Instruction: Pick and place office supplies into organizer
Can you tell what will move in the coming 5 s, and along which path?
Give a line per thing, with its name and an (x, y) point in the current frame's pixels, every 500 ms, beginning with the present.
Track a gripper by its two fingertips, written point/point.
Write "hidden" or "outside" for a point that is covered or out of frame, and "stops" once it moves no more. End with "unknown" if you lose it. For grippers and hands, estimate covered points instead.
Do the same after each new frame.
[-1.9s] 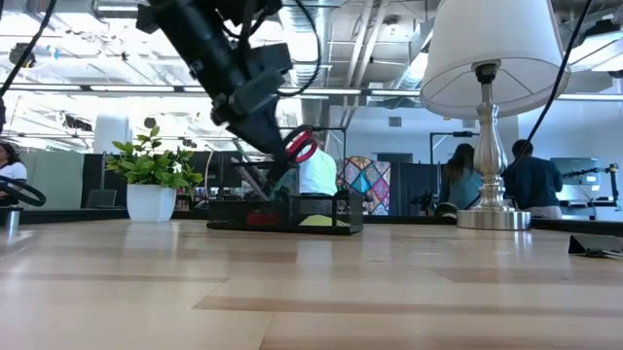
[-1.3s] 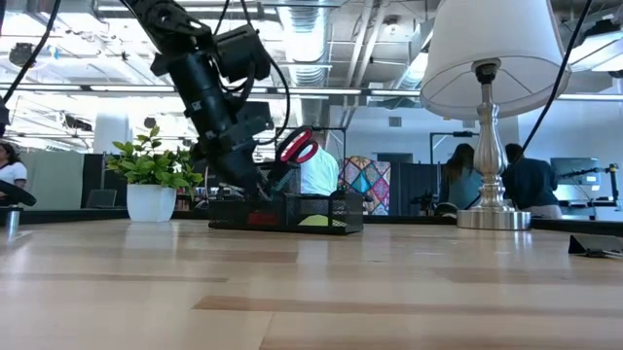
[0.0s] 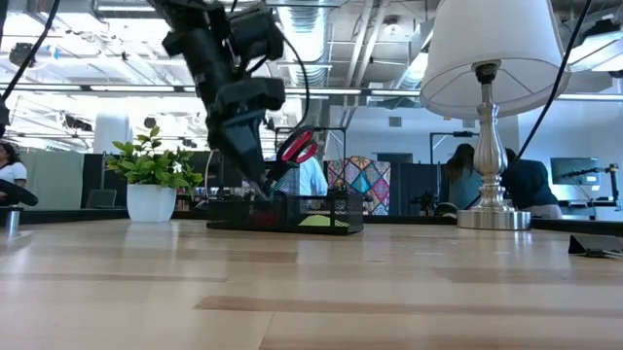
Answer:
black binder clip: (596, 246) (596, 246) (596, 246) (596, 246) (596, 246) (596, 246) (597, 246) (602, 246) (592, 245) (528, 240) (465, 238)
robot's left gripper: (256, 180)/(262, 174) (277, 107)/(280, 100) (281, 88)/(283, 79) (267, 76)/(267, 65) (266, 70)/(267, 57) (266, 70)/(267, 57) (263, 72)/(263, 60) stops
robot's right gripper: outside outside (566, 32)/(613, 34) outside (621, 140)/outside (529, 181)/(593, 180) (582, 243)/outside (578, 265)/outside (559, 264)/outside (521, 254)/(550, 254) (450, 243)/(474, 249)

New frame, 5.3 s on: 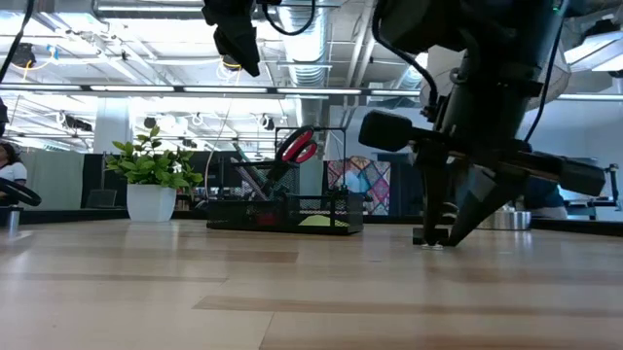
black binder clip: (430, 237) (419, 237) (416, 237) (415, 237) (416, 237) (412, 237) (365, 216) (306, 171) (271, 137) (257, 142) (242, 186)
robot's left gripper: (256, 74)/(256, 62) (255, 74)/(255, 62) (256, 74)/(254, 63) (256, 74)/(254, 63) (256, 74)/(255, 62) (256, 74)/(255, 62) (225, 46)/(223, 32) outside outside stops
robot's right gripper: (428, 241)/(449, 247) (400, 237)/(447, 249) (382, 230)/(430, 247) (397, 248)/(438, 259) (406, 250)/(442, 257) (409, 251)/(440, 256) (370, 227)/(399, 234) (278, 153)/(298, 166) (261, 133)/(276, 146) (252, 126)/(269, 140) (223, 168)/(241, 182)

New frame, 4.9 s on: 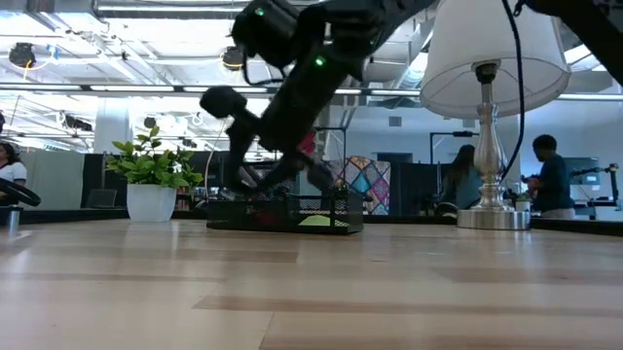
black binder clip: (241, 189) (245, 175) (249, 161) (256, 171) (263, 186) (259, 195) (256, 204) (252, 214) stops
robot's left gripper: outside outside outside outside outside outside outside outside (49, 15)/outside (80, 15)/outside (88, 10)/outside
robot's right gripper: (230, 180)/(248, 193) (232, 164)/(250, 176) (238, 158)/(256, 166) (236, 156)/(254, 156) (250, 176)/(268, 175) (253, 177)/(272, 176) (250, 24)/(268, 36) outside outside outside outside

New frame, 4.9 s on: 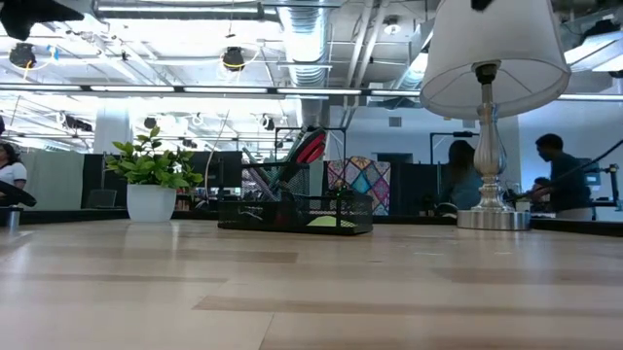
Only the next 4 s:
robot's left gripper: (86, 20)/outside outside outside (154, 10)/outside (128, 114)/(125, 88) (90, 166)/(97, 147) stops
robot's right gripper: outside outside (505, 3)/(492, 21) (505, 7)/(493, 25) (503, 16)/(491, 33) (502, 20)/(490, 37) stops

